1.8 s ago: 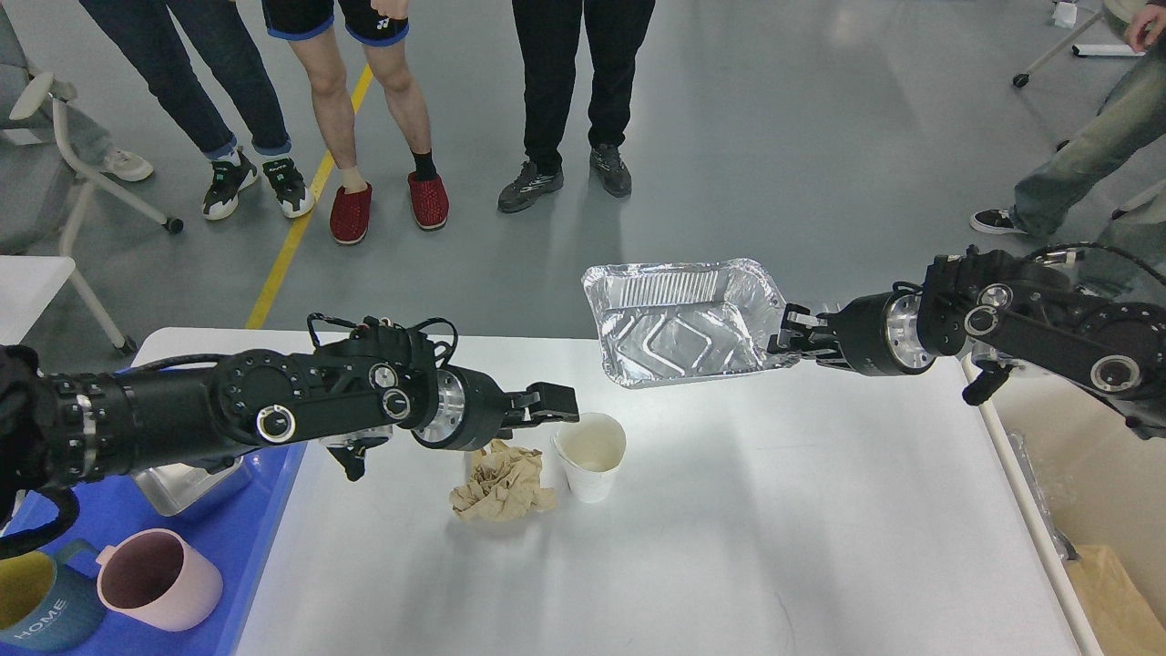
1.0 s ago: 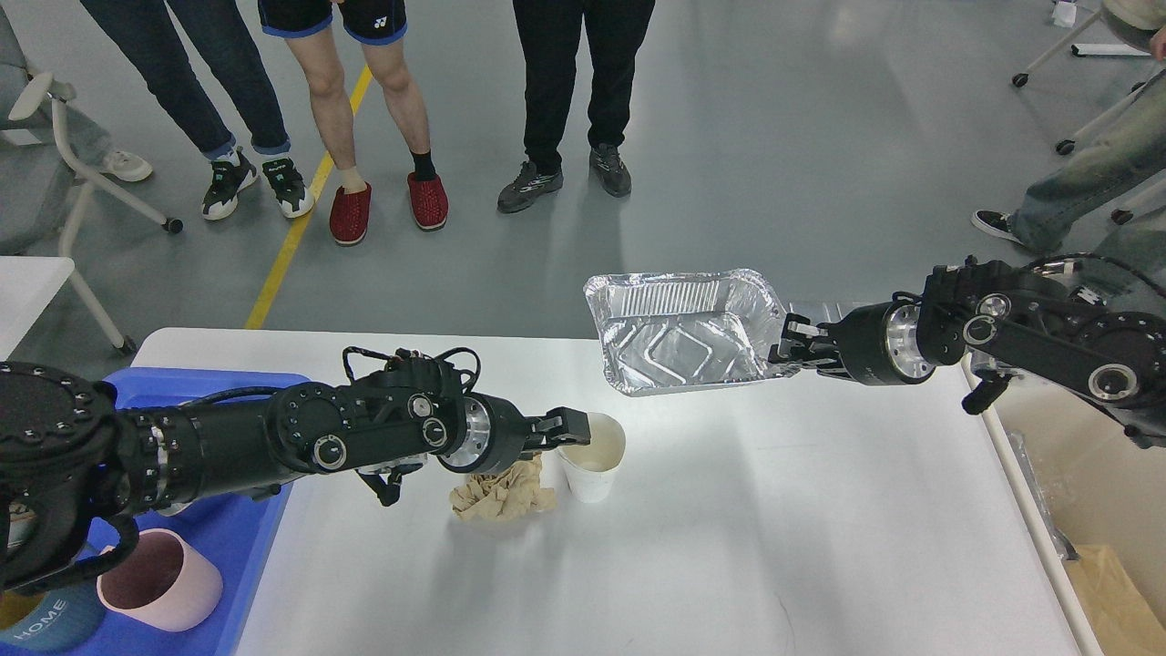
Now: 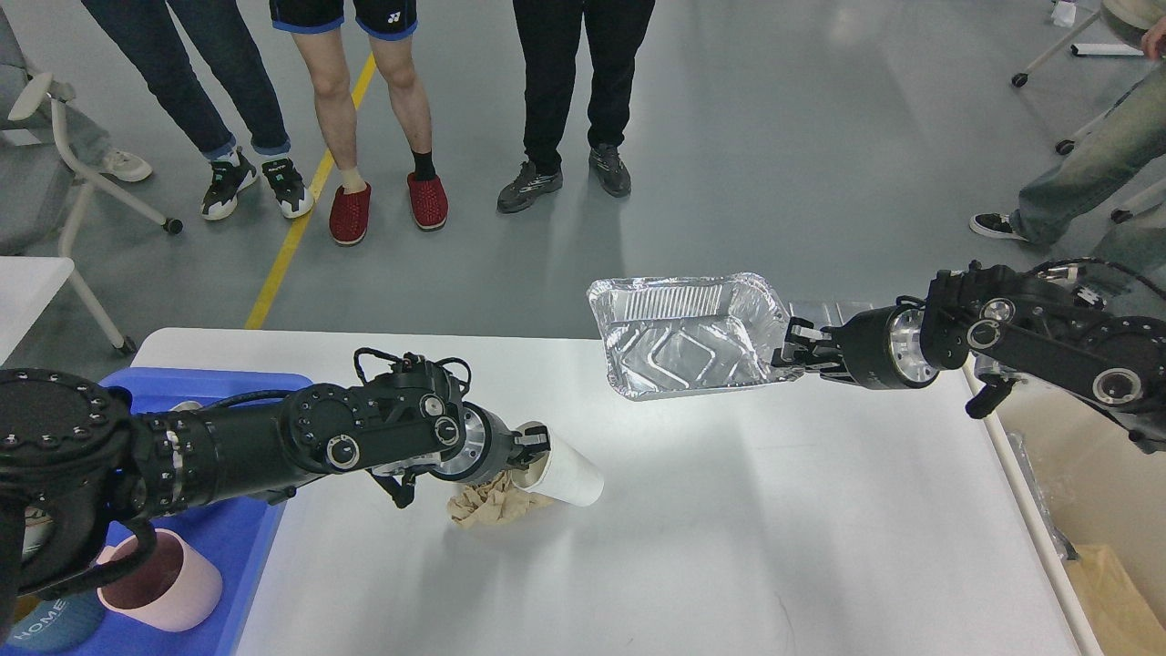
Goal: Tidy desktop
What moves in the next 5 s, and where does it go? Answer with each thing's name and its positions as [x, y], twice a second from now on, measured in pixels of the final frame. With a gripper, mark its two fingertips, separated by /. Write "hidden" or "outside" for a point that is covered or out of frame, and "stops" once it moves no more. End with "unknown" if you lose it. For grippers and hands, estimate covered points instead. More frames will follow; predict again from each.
white paper cup: [557, 470] [541, 386] [470, 292] [444, 229] [553, 221] [668, 279] [682, 316] [703, 315] [729, 312] stops
robot's left gripper: [519, 460]/[518, 460] [516, 387]/[515, 388] [422, 291]/[419, 291] [400, 190]/[397, 191] [529, 196]/[524, 196] [643, 251]/[639, 252] [649, 297]/[644, 298] [683, 291]/[650, 299] [696, 275]/[643, 288] [711, 212]/[636, 236] [491, 258]/[425, 256]

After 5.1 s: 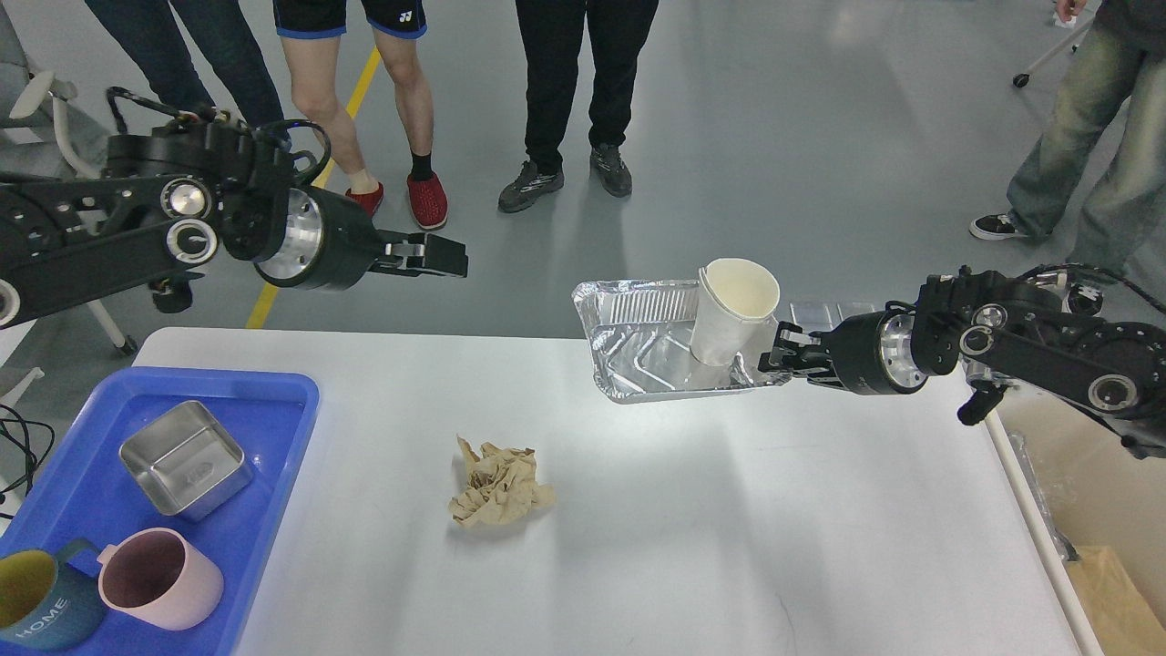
crumpled brown paper: [499, 485] [499, 485] [499, 485] [499, 485] [499, 485] [502, 489] [495, 493] [488, 444] [463, 315] [416, 203] [494, 204]
robot's left gripper: [471, 261]/[405, 258] [331, 273]/[271, 288] [298, 300]/[239, 320] [399, 350]/[341, 368] [476, 431]/[422, 447] [529, 457]/[477, 474] [501, 485]/[484, 489] [482, 435]/[482, 435] [464, 274]/[463, 275] [417, 156]/[416, 156] [457, 145]/[455, 145]

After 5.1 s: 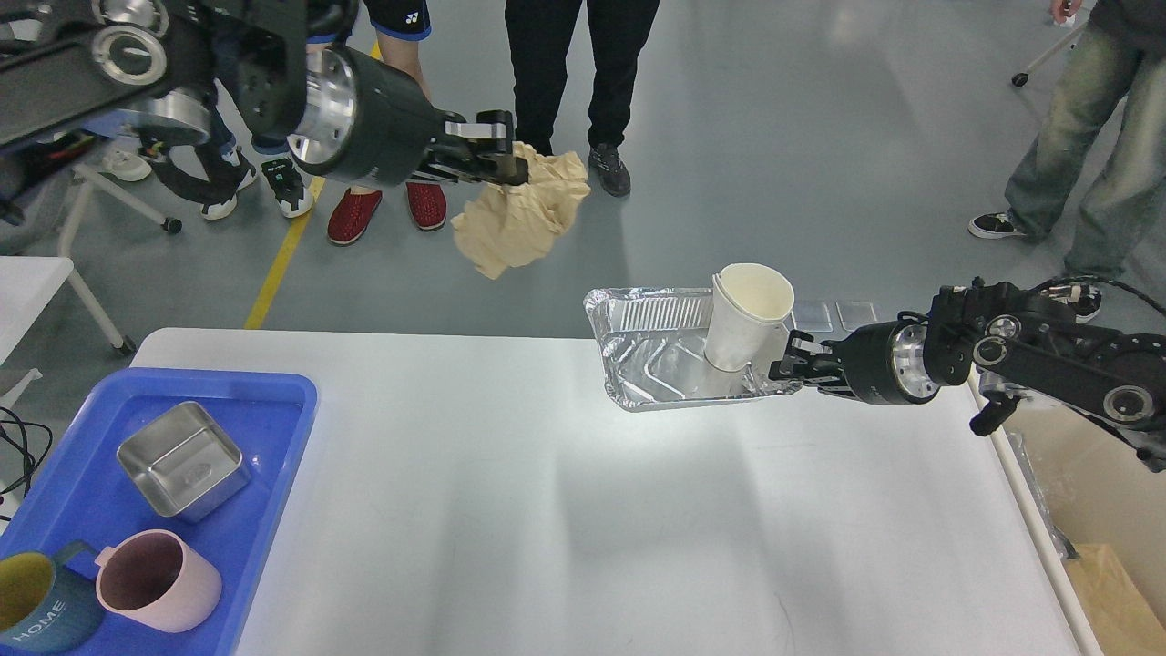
aluminum foil tray: [691, 348] [695, 346] [696, 346] [696, 348] [696, 348] [697, 351] [698, 353] [755, 326] [936, 296] [1109, 382] [1147, 445]
white paper cup: [747, 315] [752, 314] [754, 312] [751, 312] [754, 313] [755, 316] [756, 318] [815, 298] [1012, 276] [1164, 374] hidden
crumpled brown paper: [521, 211] [606, 280] [674, 347] [683, 359] [685, 361] [686, 362] [687, 364] [740, 339] [919, 306] [1091, 380] [1125, 449]
robot's left gripper: [504, 161]/[502, 161] [611, 269]/[608, 269] [684, 308]/[659, 314] [701, 294]/[634, 316] [643, 146]/[590, 202] [420, 69]/[437, 152] [283, 143]/[346, 203] [286, 183]/[347, 241] [291, 202]/[350, 258] stops
robot's right gripper: [765, 369]/[765, 369] [771, 368]/[771, 368] [772, 367]/[772, 367] [773, 366]/[773, 366] [775, 368]/[775, 368] [772, 375]/[772, 375] [773, 376]/[773, 376] [836, 349]/[836, 349] [1009, 337]/[1009, 337] outside outside

